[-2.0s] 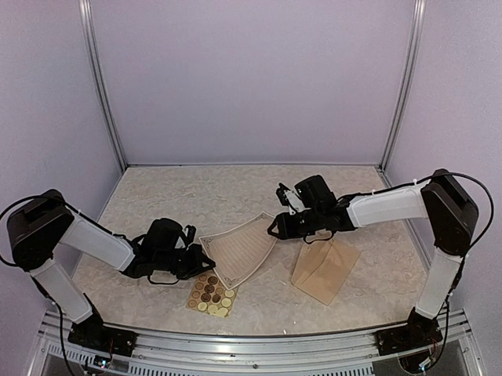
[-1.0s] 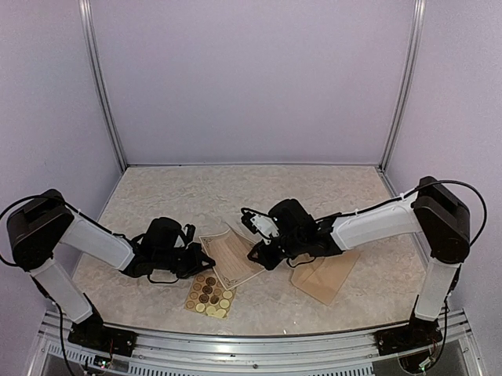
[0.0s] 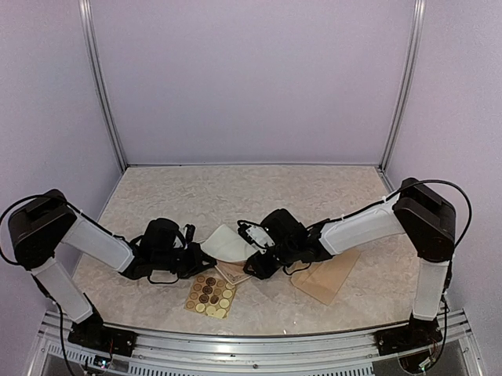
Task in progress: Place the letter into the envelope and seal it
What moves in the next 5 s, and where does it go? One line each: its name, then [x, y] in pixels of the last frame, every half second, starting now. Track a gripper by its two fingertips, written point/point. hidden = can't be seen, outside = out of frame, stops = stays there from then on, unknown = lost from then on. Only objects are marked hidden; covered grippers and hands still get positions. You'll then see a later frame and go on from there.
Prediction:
cream letter paper: [231, 252] [231, 252] [231, 253] [232, 254] [234, 254] [234, 255] [233, 255] [232, 254] [233, 220] [237, 195] [236, 189]
robot's left gripper: [214, 263]/[215, 262] [207, 264]/[215, 257] [215, 250]/[219, 246] [218, 258]/[222, 255] [218, 258]/[221, 255] [217, 258]/[221, 255] [216, 258]/[220, 256] [211, 250]/[218, 247] [175, 209]/[187, 199] [200, 212]/[213, 205] [218, 207]/[224, 203]
robot's right gripper: [244, 271]/[254, 263] [244, 271]/[254, 263] [243, 271]/[253, 264] [240, 273]/[252, 264] [247, 242]/[261, 236] [243, 245]/[253, 243] [235, 251]/[242, 251] [237, 250]/[240, 250] [241, 210]/[243, 210] [248, 190]/[249, 190] [243, 190]/[245, 189]

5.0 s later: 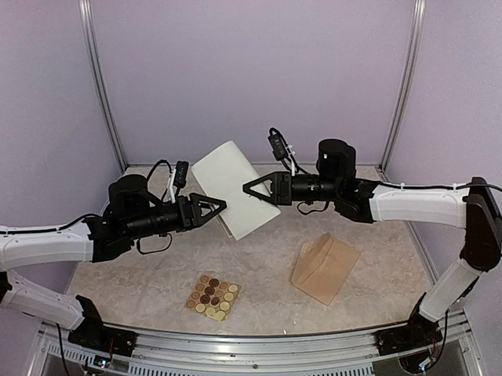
cream letter paper: [235, 190] [238, 184] [237, 188] [236, 194] [237, 201] [239, 207] [244, 211] [247, 215] [244, 218] [240, 222] [238, 219]
robot's left gripper: [217, 208]/[225, 204] [220, 205]/[224, 202] [215, 211]/[222, 205] [217, 205]/[219, 202] [218, 206]/[218, 206] [220, 212]/[220, 212] [224, 214]/[224, 214] [228, 216]/[229, 216] [231, 217]/[232, 216] [233, 219]/[234, 218] [232, 213]/[232, 213]
robot's right gripper: [244, 189]/[246, 188] [238, 194]/[242, 192] [235, 198]/[238, 197] [236, 205]/[238, 203] [238, 208]/[242, 204] [252, 199]/[249, 197] [246, 198]/[244, 196] [239, 204]/[241, 204] [234, 205]/[237, 204] [229, 213]/[233, 211] [236, 228]/[238, 226]

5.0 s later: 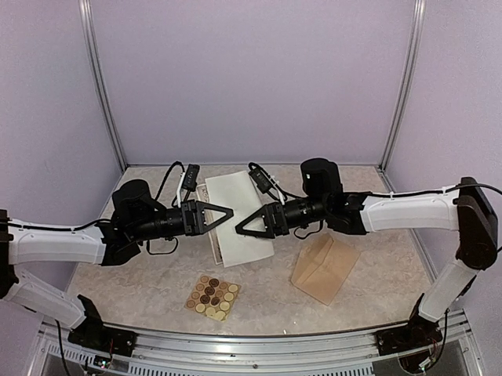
cream letter paper: [238, 219] [236, 211] [240, 218] [244, 223] [243, 227] [240, 228] [239, 227] [234, 224] [232, 226] [231, 223] [231, 222]
robot's left gripper: [232, 213]/[232, 213] [231, 211]/[231, 210] [232, 214]/[232, 214] [235, 219]/[235, 219] [240, 222]/[241, 222] [240, 221]/[240, 221] [236, 219]/[236, 219] [235, 218]/[235, 218] [234, 216]/[235, 215] [230, 215]/[232, 213] [227, 215]/[229, 214]
robot's right gripper: [237, 230]/[239, 228] [240, 222]/[242, 221] [246, 215]/[248, 213] [242, 214]/[242, 212] [235, 218]/[236, 217] [239, 219]/[241, 218] [257, 219]/[254, 218] [249, 216]/[248, 216] [246, 217]/[247, 217] [245, 214]/[246, 213] [245, 211]/[246, 211]

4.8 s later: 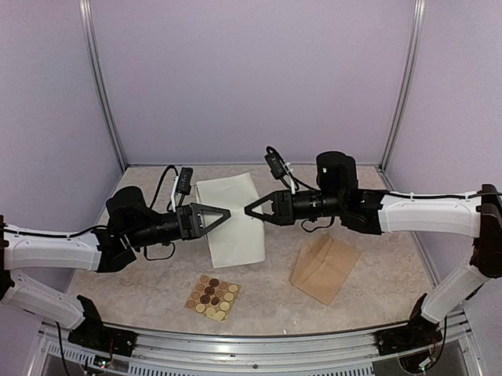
cream letter paper: [231, 221] [229, 223] [228, 226] [226, 226] [218, 221] [212, 219] [213, 220] [214, 220] [214, 222] stops
robot's left gripper: [227, 215]/[229, 213] [228, 215]/[229, 214] [228, 215]/[229, 214] [229, 215]/[229, 215] [220, 210]/[221, 210] [210, 207]/[210, 207] [213, 207]/[213, 207] [211, 206]/[212, 205] [212, 211]/[214, 210] [212, 213]/[212, 213] [212, 215]/[212, 215]
robot's right gripper: [245, 211]/[246, 211] [238, 214]/[239, 213] [232, 218]/[234, 217] [232, 225]/[234, 221] [233, 228]/[233, 227] [225, 224]/[231, 223] [224, 219]/[232, 216] [206, 219]/[218, 214] [201, 221]/[215, 216] [227, 227]/[236, 221] [244, 228]/[237, 222]

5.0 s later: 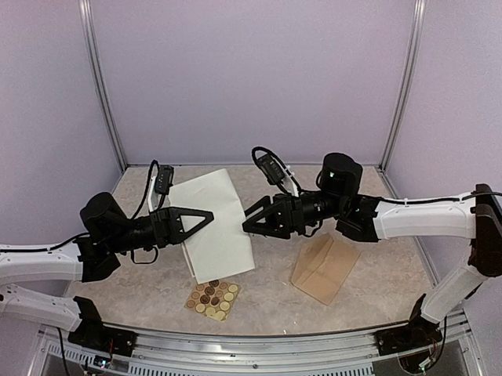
cream letter paper: [213, 226] [213, 224] [213, 224] [212, 220] [214, 216] [218, 220] [225, 232] [231, 231] [234, 231] [236, 233] [239, 228]
robot's left gripper: [212, 215]/[212, 215] [211, 212]/[211, 212] [213, 212]/[212, 213] [214, 214]/[214, 214] [206, 209]/[207, 209] [206, 211]/[206, 211] [217, 227]/[217, 227] [220, 232]/[221, 233] [211, 216]/[218, 217] [225, 218]/[232, 219] [231, 225]/[236, 226]
robot's right gripper: [244, 228]/[237, 222] [234, 245]/[228, 241] [223, 245]/[222, 244] [218, 237]/[218, 237] [221, 232]/[221, 232] [224, 229]/[224, 229] [227, 212]/[228, 211] [231, 198]/[231, 197] [234, 199]/[234, 199] [235, 200]/[236, 200] [236, 192]/[238, 192]

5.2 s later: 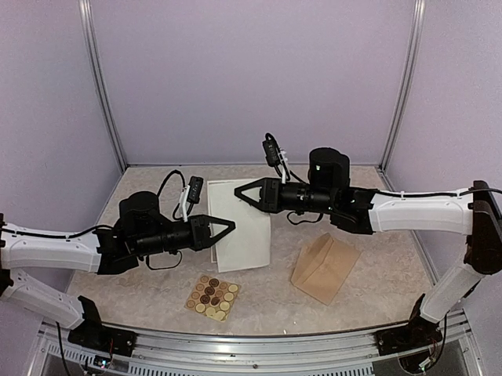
cream letter paper: [240, 226] [229, 215] [222, 202] [219, 199] [215, 198] [212, 196] [213, 196] [212, 198] [210, 204] [209, 204] [212, 209]
robot's left gripper: [233, 225]/[234, 225] [222, 215]/[222, 215] [213, 202]/[213, 202] [208, 201]/[208, 201] [213, 210]/[214, 210] [210, 211]/[213, 210] [213, 215]/[217, 214] [214, 215]/[216, 215] [208, 212]/[208, 212] [206, 212]/[206, 212] [208, 218]/[208, 218]
robot's right gripper: [235, 192]/[238, 192] [235, 206]/[241, 205] [254, 220]/[248, 215] [254, 223]/[251, 222] [244, 219]/[244, 219] [243, 217]/[243, 217] [242, 216]/[242, 216] [241, 218]/[241, 218] [242, 226]/[242, 225] [244, 230]/[244, 230] [241, 227]/[242, 226]

